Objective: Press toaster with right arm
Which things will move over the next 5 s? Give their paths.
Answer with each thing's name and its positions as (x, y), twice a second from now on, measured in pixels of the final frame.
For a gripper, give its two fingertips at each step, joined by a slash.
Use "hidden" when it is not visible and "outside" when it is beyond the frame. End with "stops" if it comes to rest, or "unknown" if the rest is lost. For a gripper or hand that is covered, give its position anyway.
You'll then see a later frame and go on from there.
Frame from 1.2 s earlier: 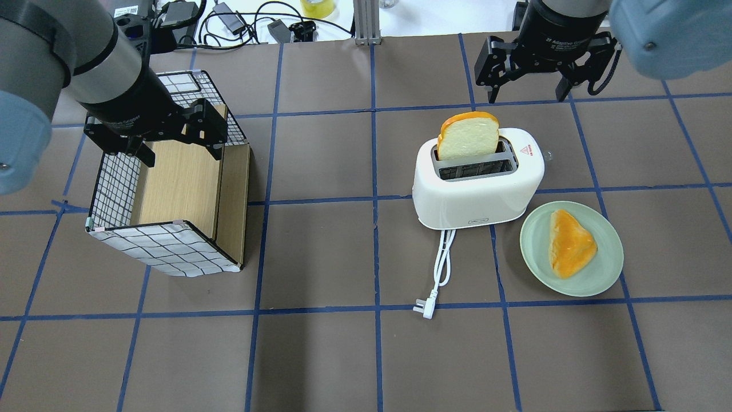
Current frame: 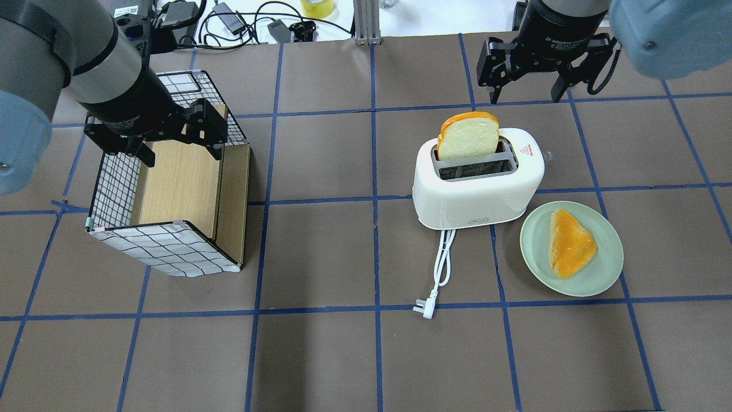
white bread slice with orange crust: (468, 138) (468, 138) (468, 138) (468, 138) (468, 138) (468, 138) (468, 138) (468, 140) (467, 146) (467, 151) (467, 153)
robot's right gripper: (494, 98)/(553, 97) (514, 99)/(544, 100) (556, 89)/(556, 89) (585, 96)/(585, 96) (567, 120)/(567, 120) (554, 140)/(554, 140) (550, 148)/(550, 148) (547, 151)/(547, 151) (544, 155)/(544, 155) (541, 158)/(542, 158) (541, 161)/(541, 161)

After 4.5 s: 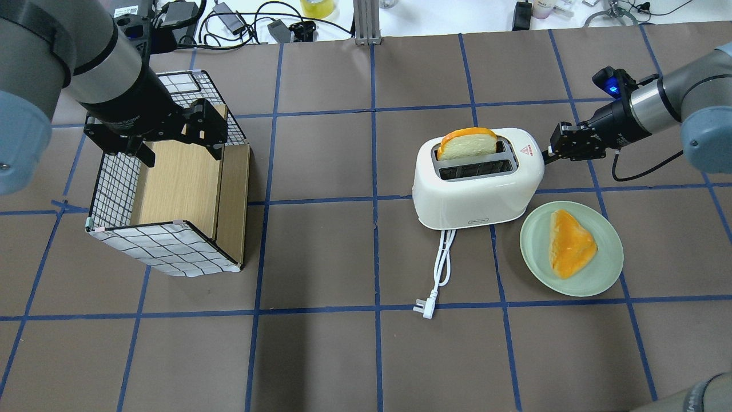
robot's right gripper: (541, 159)/(542, 159) (541, 161)/(541, 161) (540, 165)/(540, 165) (539, 166)/(539, 166) (547, 160)/(547, 160) (558, 146)/(558, 146) (584, 118)/(585, 118) (604, 99)/(605, 99) (573, 100)/(574, 100) (535, 106)/(536, 106) (512, 97)/(556, 95)

